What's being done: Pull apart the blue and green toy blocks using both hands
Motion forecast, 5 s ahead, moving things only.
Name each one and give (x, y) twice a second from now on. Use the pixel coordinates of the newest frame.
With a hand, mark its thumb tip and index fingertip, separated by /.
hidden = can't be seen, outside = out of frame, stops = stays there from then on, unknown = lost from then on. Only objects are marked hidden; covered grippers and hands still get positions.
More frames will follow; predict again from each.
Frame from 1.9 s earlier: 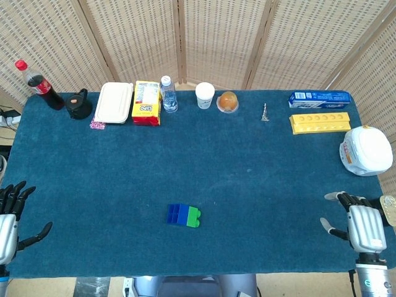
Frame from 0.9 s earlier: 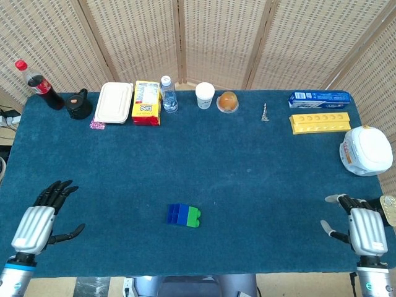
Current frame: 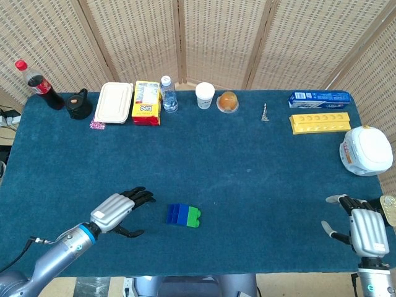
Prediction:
blue toy block: (179, 215) (179, 215) (179, 215) (180, 213) (184, 205) (191, 194) (205, 193) (222, 190) (237, 189) (248, 189) (254, 190)
green toy block: (194, 217) (194, 217) (194, 217) (194, 216) (198, 209) (206, 197) (221, 196) (238, 192) (253, 190) (264, 190) (271, 188)
left hand: (144, 231)/(155, 200) (160, 226)/(173, 198) (172, 227)/(185, 199) (179, 225)/(190, 199) (184, 217)/(192, 193) (190, 206)/(198, 181) (205, 204)/(212, 179) (222, 199)/(228, 175) (237, 198)/(241, 174) (249, 196)/(251, 173) (256, 196)/(257, 174)
right hand: (322, 222)/(327, 200) (327, 223)/(331, 200) (333, 224)/(339, 202) (337, 225)/(343, 203) (334, 223)/(340, 201) (314, 218)/(317, 196) (292, 212)/(294, 190) (278, 207)/(281, 185) (272, 202)/(275, 181) (270, 200)/(273, 178) (270, 200)/(271, 178)

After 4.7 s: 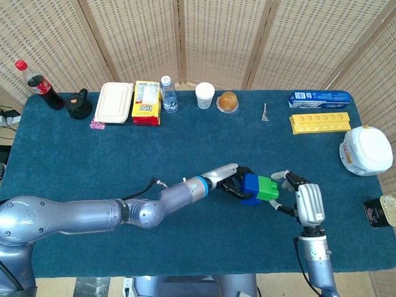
blue toy block: (251, 189) (256, 191) (256, 191) (254, 192) (251, 192) (239, 191) (218, 187) (204, 184) (197, 183) (194, 185) (194, 191)
green toy block: (268, 189) (272, 188) (272, 188) (273, 189) (276, 188) (282, 188) (278, 197) (273, 204) (281, 206) (277, 219) (277, 220)
left hand: (252, 195)/(254, 173) (257, 196)/(259, 174) (258, 197)/(259, 174) (255, 198)/(257, 176) (252, 199)/(255, 177) (239, 198)/(243, 176) (218, 196)/(224, 172) (204, 194)/(210, 170) (197, 194)/(204, 170) (194, 197)/(201, 174) (196, 203)/(203, 178)
right hand: (270, 200)/(272, 177) (270, 200)/(271, 179) (270, 200)/(271, 181) (272, 200)/(274, 181) (275, 199)/(278, 180) (281, 199)/(285, 180) (277, 205)/(279, 189) (272, 210)/(273, 196) (277, 208)/(278, 186) (285, 203)/(286, 178) (290, 202)/(292, 176)

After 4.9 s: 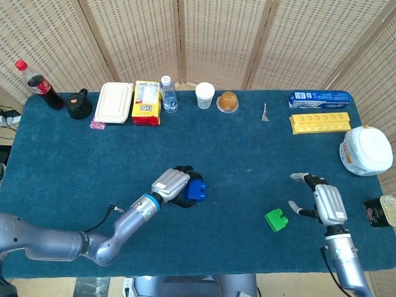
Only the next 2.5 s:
blue toy block: (195, 191) (192, 195) stops
left hand: (195, 202)/(202, 179) (198, 206)/(206, 174) (188, 201)/(194, 163) (156, 198)/(156, 157) (110, 209)/(99, 168) (81, 218)/(62, 178)
right hand: (290, 202)/(291, 176) (293, 201)/(295, 175) (297, 200)/(299, 174) (306, 202)/(308, 176) (315, 208)/(318, 182) (319, 212)/(322, 186)

